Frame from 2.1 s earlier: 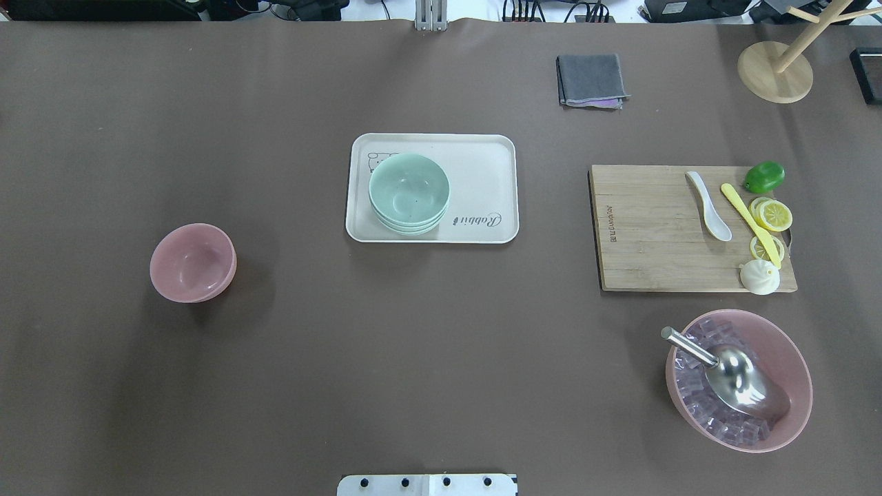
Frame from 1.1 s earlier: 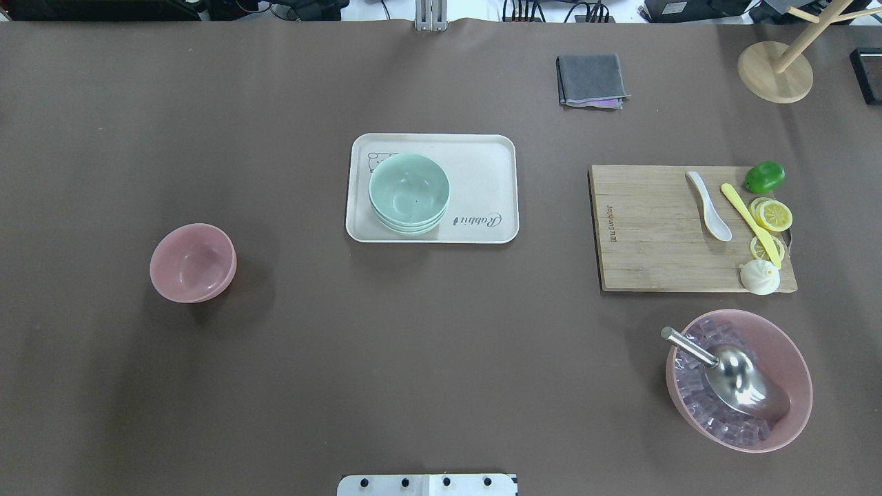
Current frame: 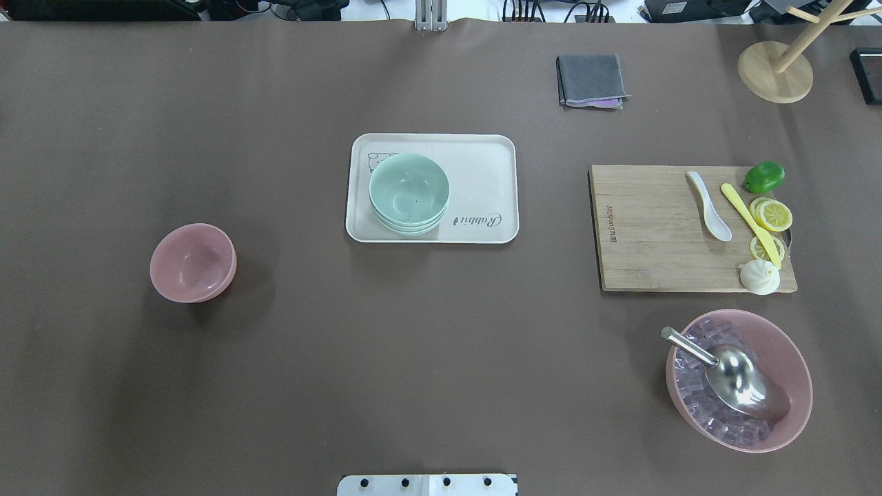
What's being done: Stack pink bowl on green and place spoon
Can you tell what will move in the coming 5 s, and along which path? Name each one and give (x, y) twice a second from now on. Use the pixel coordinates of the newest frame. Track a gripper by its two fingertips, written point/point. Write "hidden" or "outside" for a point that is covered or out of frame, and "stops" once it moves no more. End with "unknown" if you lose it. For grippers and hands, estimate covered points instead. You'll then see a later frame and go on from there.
robot's left gripper: outside outside outside outside (9, 171)/(49, 166) (83, 181)/(129, 177) (122, 235)/(167, 232) (131, 256)/(166, 254) (150, 259)/(160, 258) (155, 260)/(162, 260) (160, 260)/(163, 259)

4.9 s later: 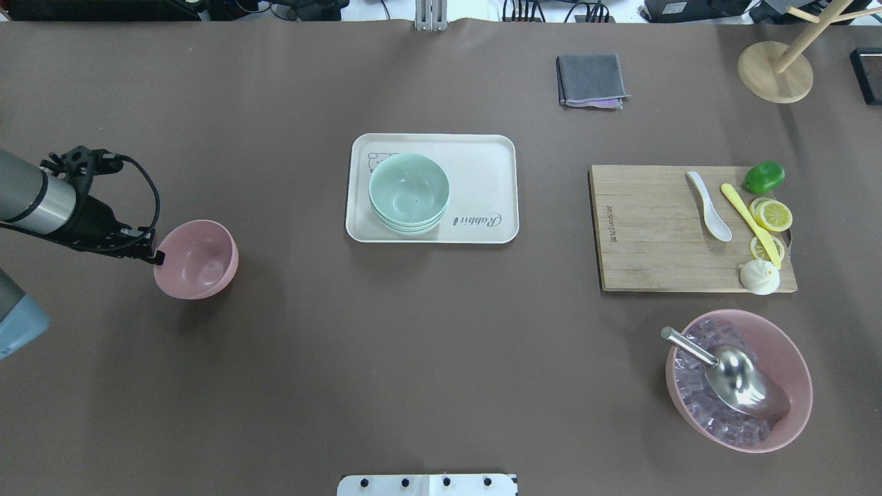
small pink bowl: (196, 259) (205, 267) (218, 242) (247, 175) (273, 149) (283, 145) (285, 145) (284, 145) (284, 145) (286, 146) (316, 148)
white ceramic spoon: (710, 208) (710, 208) (710, 208) (710, 208) (710, 208) (710, 208) (710, 208) (710, 208) (711, 209) (715, 204) (719, 183)
robot's left gripper: (159, 260)/(163, 260) (169, 269)/(170, 269) (177, 252)/(178, 251) (212, 179)/(213, 179) (236, 157)/(238, 157) (240, 156)/(242, 155) (242, 156)/(244, 155) (242, 157)/(244, 156) (242, 156)/(244, 156) (241, 157)/(243, 156) (275, 155)/(277, 154)
robot's right gripper: outside outside (823, 165)/(880, 166) (715, 178)/(769, 172) (692, 195)/(740, 185) (679, 201)/(720, 191) (677, 201)/(713, 191) (685, 198)/(708, 192) (690, 198)/(712, 193) (698, 191)/(707, 189) (708, 170)/(716, 169)

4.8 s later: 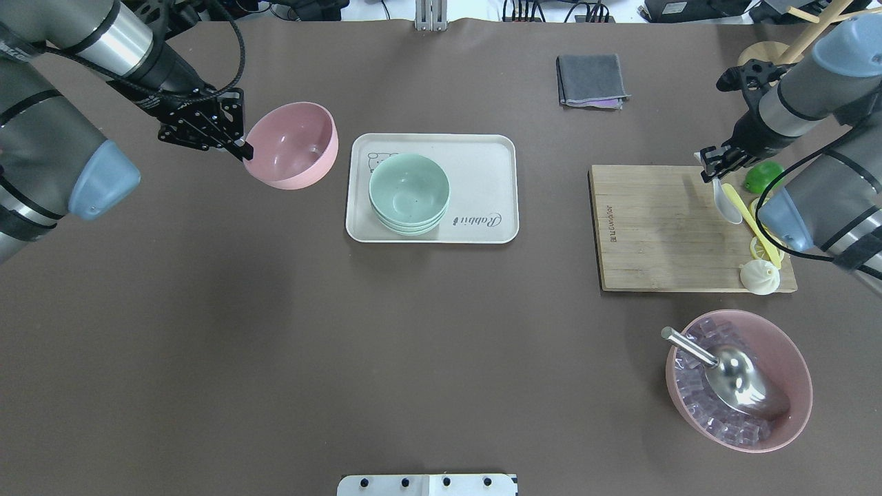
small pink bowl: (291, 146) (351, 151) (388, 171) (407, 177) (411, 172) (411, 172) (411, 183) stops
white ceramic spoon: (719, 192) (718, 172) (711, 153) (710, 148) (712, 149) (712, 149) (712, 149) (710, 145) (646, 131) (556, 144) (476, 164)
robot's left gripper: (252, 156)/(254, 155) (308, 160)/(310, 159) (346, 181)/(348, 180) (368, 187)/(370, 187) (372, 182)/(373, 181) (371, 181)/(373, 181) (367, 183)/(376, 180) (349, 183)/(393, 169) (292, 153)/(337, 133) (180, 127)/(223, 106) (107, 118)/(150, 103)
robot's right gripper: (705, 179)/(713, 177) (706, 161)/(714, 160) (698, 141)/(707, 141) (696, 133)/(704, 132) (698, 134)/(707, 134) (699, 134)/(707, 133) (699, 134)/(707, 134) (697, 132)/(705, 132) (643, 113)/(652, 114) (519, 137)/(529, 140) (470, 156)/(480, 159)

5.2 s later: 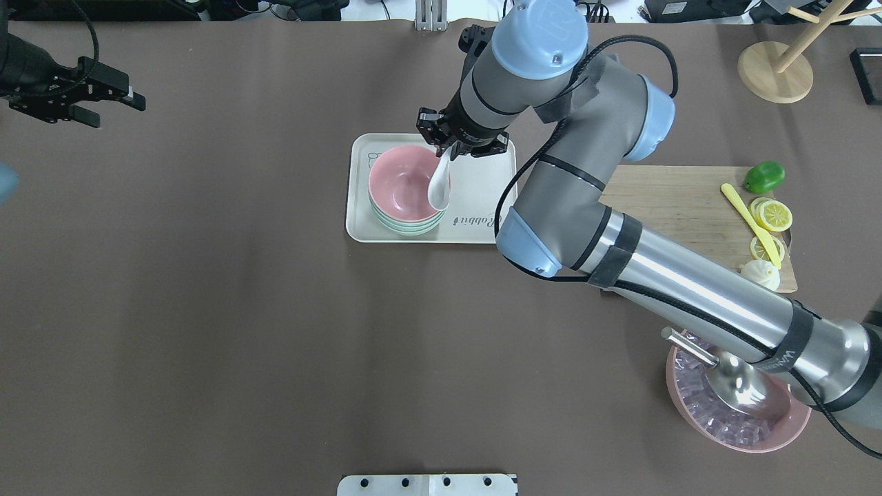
white ceramic spoon: (442, 172) (420, 169) stops
robot's left gripper: (101, 121)/(143, 106) (98, 125)/(140, 110) (98, 125)/(141, 110) (98, 124)/(140, 109) outside/(37, 37) outside outside outside outside stops
robot's right gripper: (449, 154)/(459, 156) (420, 151)/(429, 153) (412, 147)/(422, 150) (392, 137)/(441, 149) (486, 113)/(541, 124) (716, 136)/(786, 121) outside outside outside stops

